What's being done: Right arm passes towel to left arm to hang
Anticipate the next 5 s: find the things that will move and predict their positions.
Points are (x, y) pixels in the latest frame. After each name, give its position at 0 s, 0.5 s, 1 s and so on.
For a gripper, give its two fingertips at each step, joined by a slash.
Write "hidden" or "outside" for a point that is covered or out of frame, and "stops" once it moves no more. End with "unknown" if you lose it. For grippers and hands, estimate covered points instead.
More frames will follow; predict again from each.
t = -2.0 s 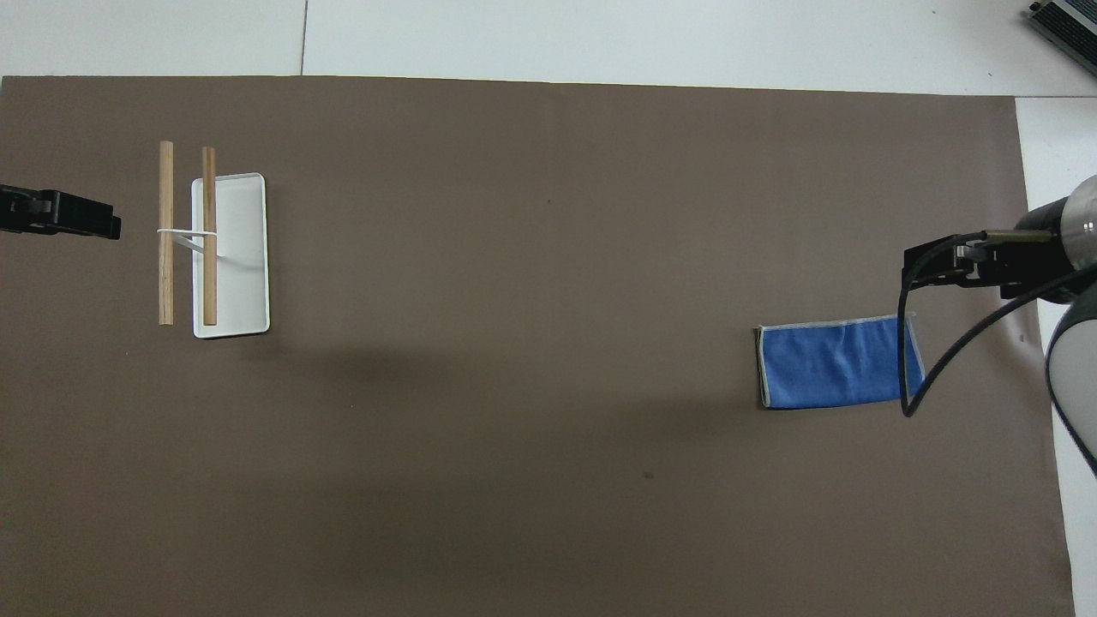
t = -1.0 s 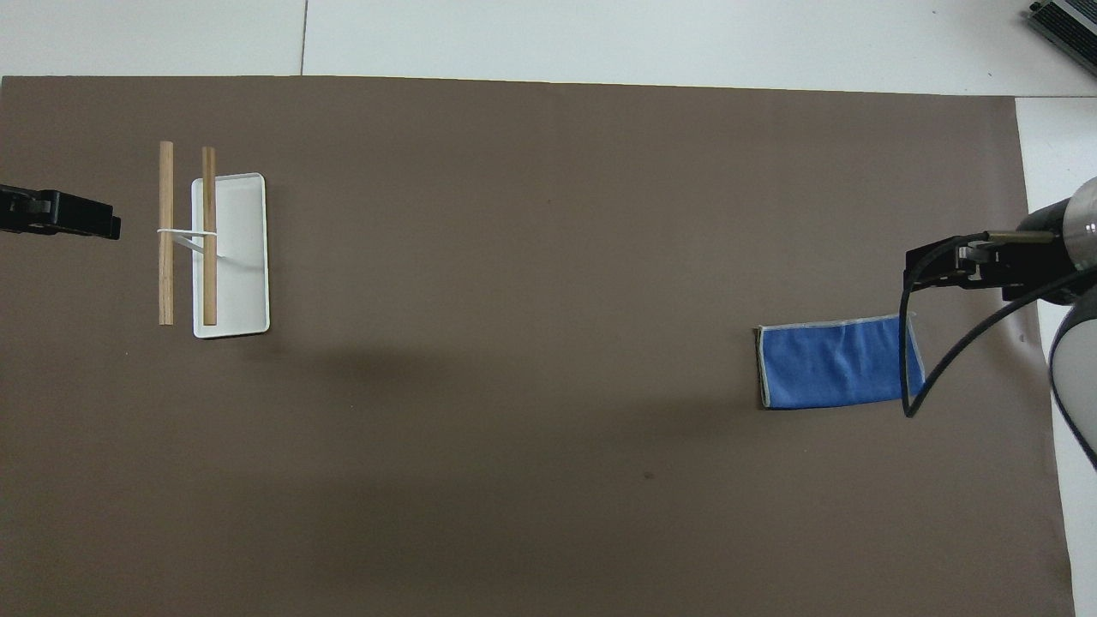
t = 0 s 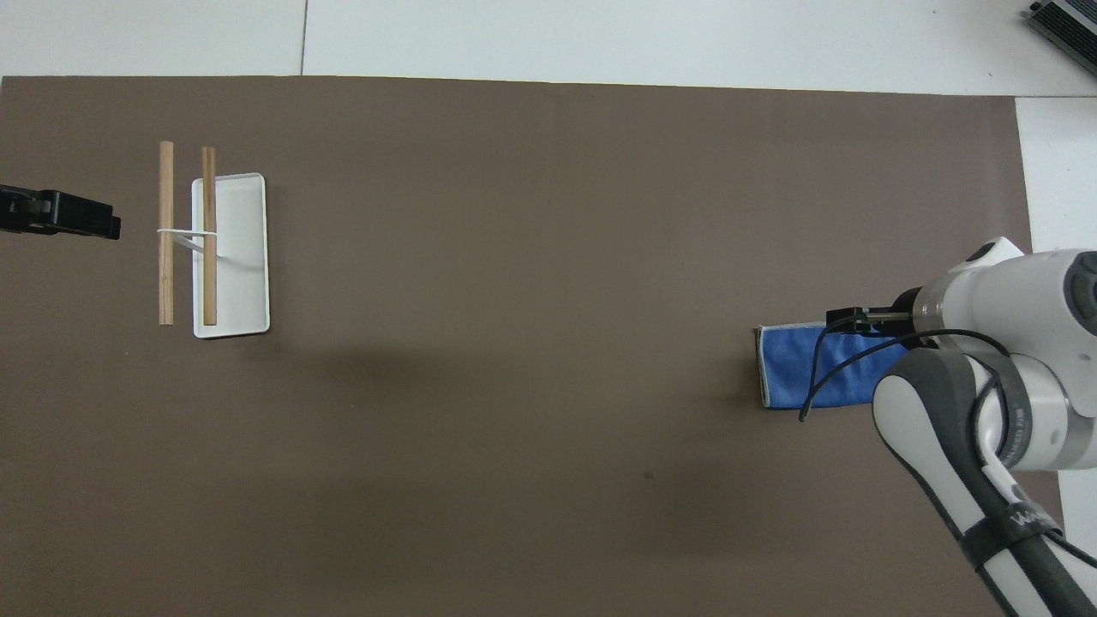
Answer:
blue towel: (840, 362) (840, 362) (840, 362) (827, 367) (804, 358) (698, 321) (590, 282) (516, 256) (485, 262) stops
robot's left gripper: (111, 227)/(19, 222) (111, 227)/(19, 222) (111, 227)/(19, 222) (111, 227)/(19, 222) (111, 227)/(19, 222) (111, 227)/(19, 222) (146, 229)/(63, 230) (261, 234)/(210, 274) (380, 209)/(353, 280) (459, 236)/(436, 307) (466, 229)/(448, 301)
robot's right gripper: (901, 335)/(836, 331) (883, 353)/(825, 352) (869, 362)/(812, 362) (827, 372)/(814, 371) (809, 358)/(806, 357) (715, 317)/(712, 316) (612, 273)/(610, 271) (544, 248)/(543, 246) (516, 254)/(514, 252) stops

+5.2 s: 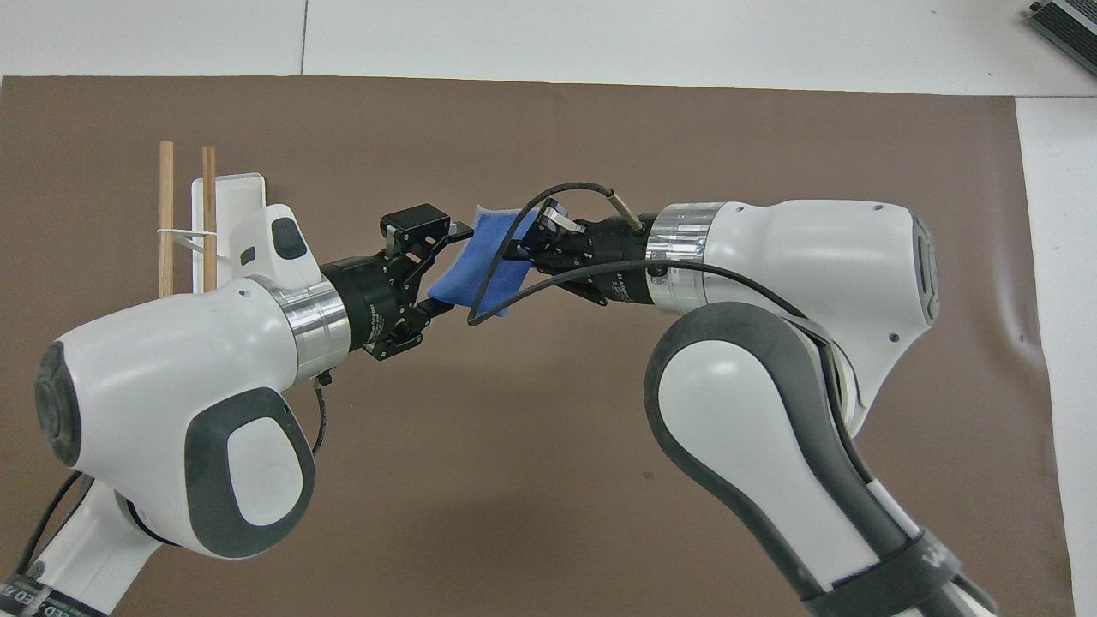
blue towel: (485, 262) (485, 262) (479, 262) (400, 275) (309, 238) (199, 218) (172, 220) (188, 229) (196, 236) (205, 235) (206, 235)
robot's left gripper: (464, 226)/(447, 297) (465, 243)/(459, 270) (460, 256)/(459, 258) (389, 226)/(389, 227) (267, 201)/(267, 202) (116, 171)/(116, 172) (67, 174)/(67, 175) (107, 234)/(107, 235) (127, 259)/(126, 261) (121, 230)/(111, 275) (70, 220)/(49, 266)
robot's right gripper: (518, 253)/(516, 251) (518, 253)/(516, 251) (521, 254)/(516, 249) (612, 266)/(570, 228) (747, 292)/(677, 270) (864, 288)/(786, 271) (905, 295)/(826, 278) (926, 298)/(843, 283) (943, 282)/(859, 269) stops

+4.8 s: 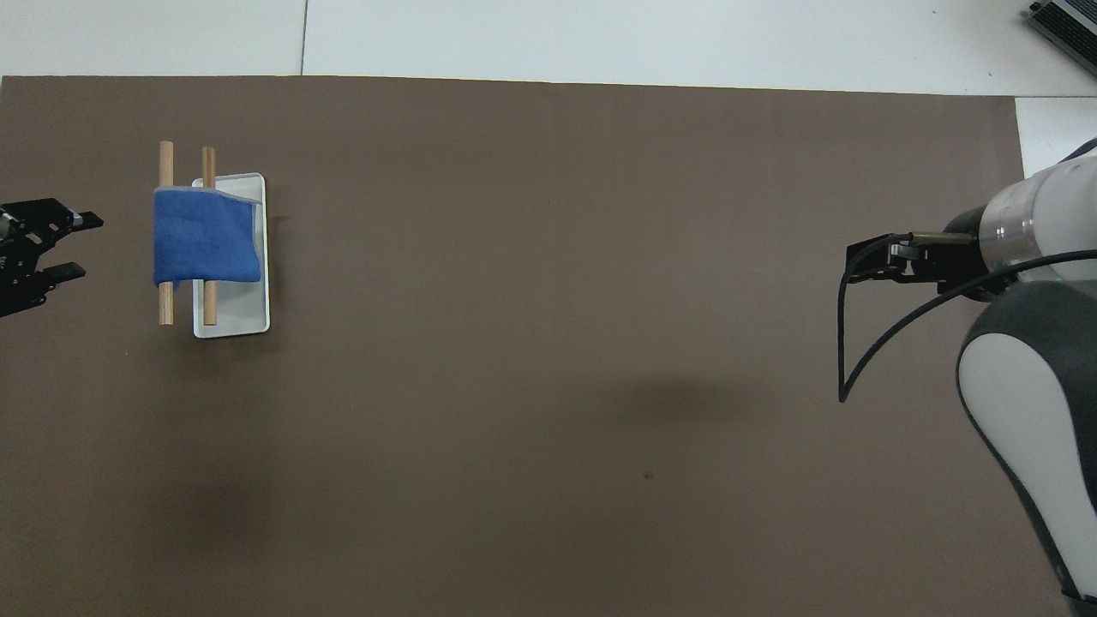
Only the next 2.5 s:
robot's left gripper: (91, 219)/(75, 266) (34, 225)/outside (132, 234)/(56, 257) (139, 265)/(66, 263) (153, 234)/(69, 232) (161, 231)/(65, 230)
robot's right gripper: (937, 286)/(853, 275) (937, 286)/(853, 275) (948, 300)/(864, 288) (965, 299)/(878, 286) stops

